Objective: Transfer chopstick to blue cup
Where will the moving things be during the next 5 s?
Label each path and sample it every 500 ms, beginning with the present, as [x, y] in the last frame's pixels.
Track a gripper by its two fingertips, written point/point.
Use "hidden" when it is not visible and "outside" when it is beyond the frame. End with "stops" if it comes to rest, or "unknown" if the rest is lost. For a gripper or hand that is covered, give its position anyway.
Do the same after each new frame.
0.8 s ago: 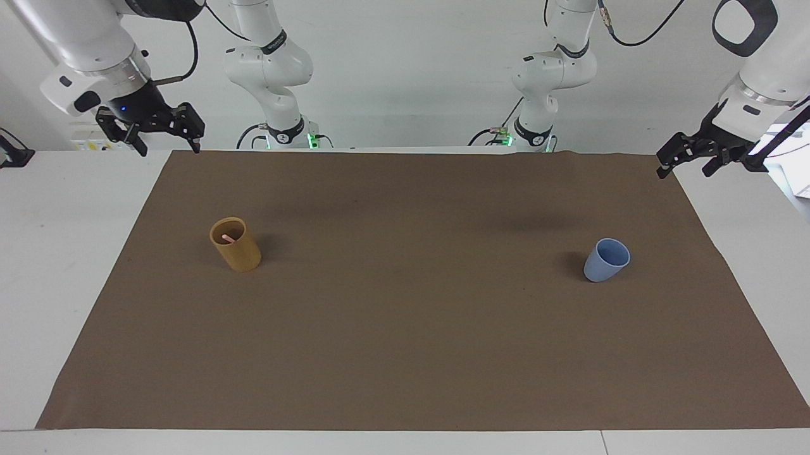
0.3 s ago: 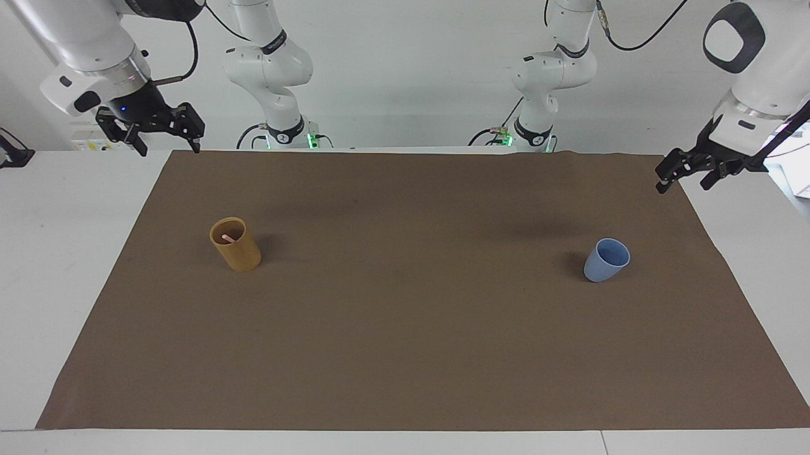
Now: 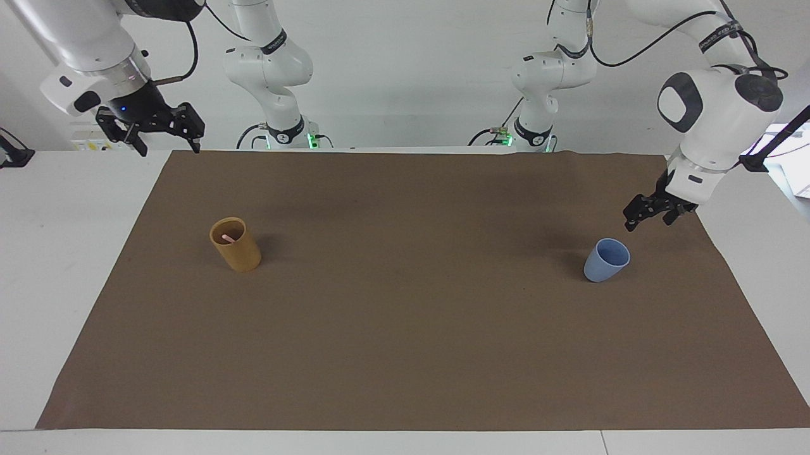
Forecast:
blue cup: [606, 260] [606, 260] [600, 260] [512, 245] [440, 233] [425, 232] stops
pink chopstick: [235, 246] [235, 246] [235, 246] [235, 246] [235, 246] [235, 246] [235, 246] [235, 246] [235, 246] [235, 246] [220, 222]
robot's left gripper: [634, 226]/[670, 219] [611, 242]/[642, 235] [608, 253]/[615, 250] [541, 254]/[543, 254] [440, 223]/[442, 223] [427, 232]/[447, 228] [449, 206]/[484, 196] [575, 194]/[613, 184] [627, 176]/[666, 168] stops
robot's right gripper: [147, 153]/[196, 150] [147, 153]/[196, 150] [147, 153]/[196, 150] [147, 152]/[196, 150] [140, 151]/[189, 150] [161, 166]/[208, 159] [185, 207]/[228, 194] [200, 235]/[240, 224] [217, 245]/[242, 238] [225, 245]/[232, 243] [213, 225]/[216, 224]

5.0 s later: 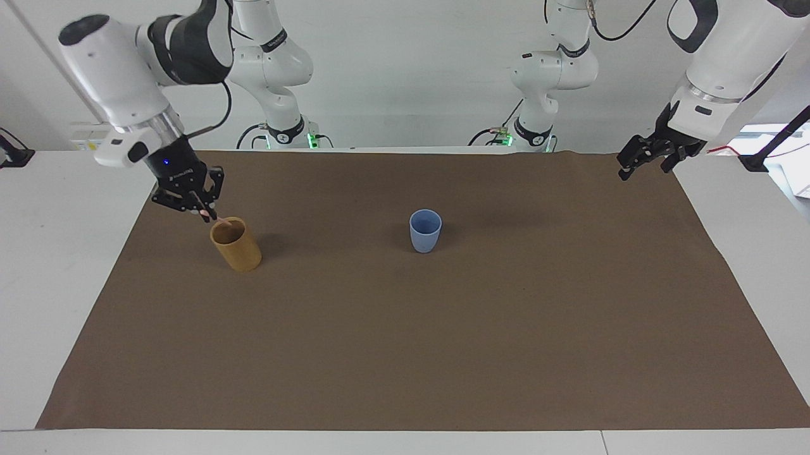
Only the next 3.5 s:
pink chopstick: [219, 220] [305, 175] [409, 197] [425, 220] [425, 229] [427, 233] stops
robot's right gripper: [210, 220]/[214, 218] [278, 161]/[282, 160] [417, 196]/[421, 195] [426, 219]/[430, 219] [424, 218]/[427, 217] [374, 201]/[412, 198] [229, 157]/[278, 160] [133, 134]/[180, 135]

